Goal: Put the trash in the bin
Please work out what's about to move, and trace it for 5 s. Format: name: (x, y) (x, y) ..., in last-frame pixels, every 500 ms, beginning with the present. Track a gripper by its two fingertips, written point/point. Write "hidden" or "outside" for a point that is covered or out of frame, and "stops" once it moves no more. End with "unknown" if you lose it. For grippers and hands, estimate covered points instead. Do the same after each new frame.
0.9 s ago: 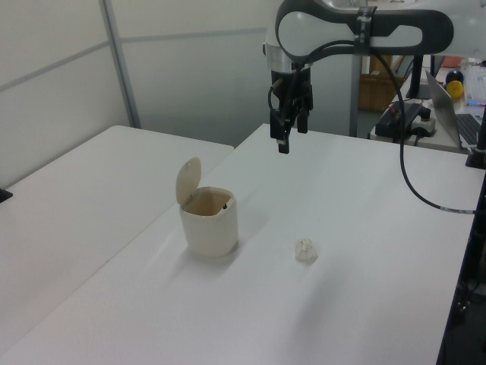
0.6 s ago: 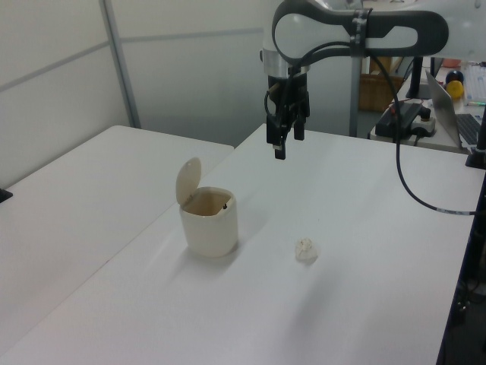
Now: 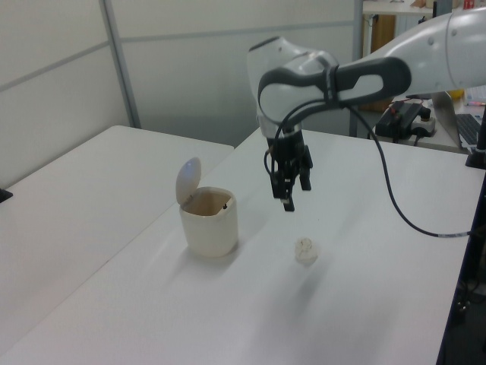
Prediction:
crumpled white paper ball: (306, 250) (306, 250) (305, 252) (286, 224) (232, 170) hidden hidden hidden hidden hidden hidden
gripper: (307, 193)/(291, 212) (312, 233)/(300, 254) (310, 245)/(302, 259) (290, 220)/(284, 231) (239, 167)/(231, 177) (214, 188)/(201, 202) (232, 178)/(214, 196) (279, 141)/(261, 159) (304, 132)/(286, 150) (304, 135)/(286, 153) (304, 136)/(286, 154)

